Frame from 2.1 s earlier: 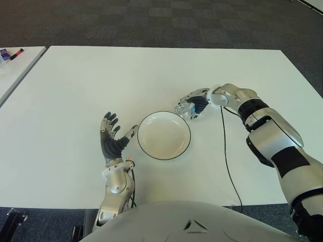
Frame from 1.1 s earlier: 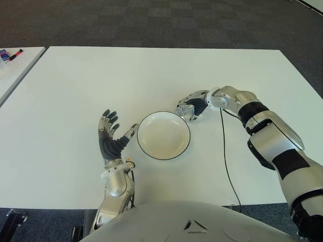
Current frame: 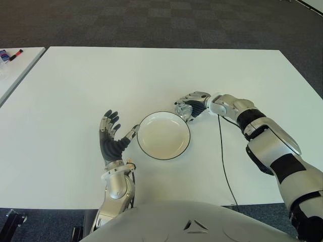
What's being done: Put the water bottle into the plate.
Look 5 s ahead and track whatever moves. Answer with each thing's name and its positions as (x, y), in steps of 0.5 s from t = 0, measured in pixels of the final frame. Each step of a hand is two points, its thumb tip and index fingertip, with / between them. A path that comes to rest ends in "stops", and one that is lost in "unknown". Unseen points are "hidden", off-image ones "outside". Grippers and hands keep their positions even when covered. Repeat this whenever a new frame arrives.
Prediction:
clear water bottle with blue cap: (192, 110) (192, 111) (192, 111) (192, 111) (191, 112) (191, 109) (190, 105) (190, 100) (188, 96) (185, 93) (183, 92)
right robot hand: (187, 122)/(175, 104) (187, 122)/(177, 104) (186, 123)/(178, 103) (186, 124)/(178, 104) (186, 124)/(179, 104) (185, 120)/(179, 100) (184, 115)/(179, 94) (182, 110)/(179, 88) (181, 106)/(178, 83) (181, 102)/(178, 78) (181, 100)/(178, 76)

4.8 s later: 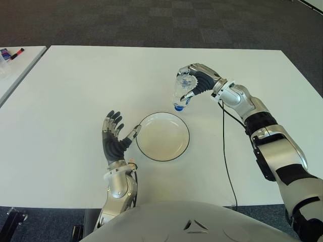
clear water bottle with blue cap: (183, 91) (183, 92) (183, 93) (183, 93) (181, 95) (175, 103) (166, 119) (164, 129) (166, 131) stops
left robot hand: (140, 126)/(113, 111) (141, 126)/(113, 111) (141, 127)/(114, 112) (141, 125)/(113, 110) (141, 121)/(114, 106) stops
right robot hand: (181, 100)/(178, 76) (181, 102)/(178, 77) (181, 103)/(178, 77) (181, 103)/(177, 76) (179, 108)/(175, 78) (172, 118)/(166, 87) (165, 135)/(155, 104) (163, 143)/(153, 114) (165, 144)/(156, 116) (168, 145)/(159, 118) (169, 141)/(162, 116)

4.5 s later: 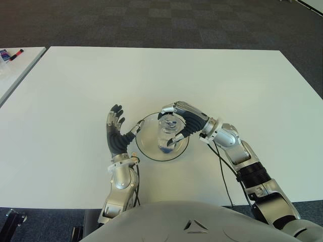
clear water bottle with blue cap: (169, 132) (167, 133) (165, 135) (162, 136) (162, 134) stops
right robot hand: (168, 145)/(158, 118) (169, 141)/(161, 116) (170, 138)/(164, 115) (169, 135)/(164, 115) (169, 132)/(165, 113) (169, 131)/(166, 112) (170, 128)/(168, 111) (170, 122)/(171, 105) (173, 117)/(176, 97) (178, 114)/(183, 87) (182, 113)/(190, 93)

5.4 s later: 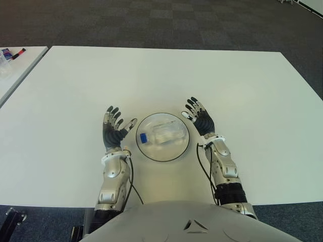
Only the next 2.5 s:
left robot hand: (136, 119)/(112, 106) (135, 116)/(112, 103) (133, 115)/(112, 103) (133, 113)/(112, 101) (132, 112)/(111, 99) (132, 110)/(111, 97)

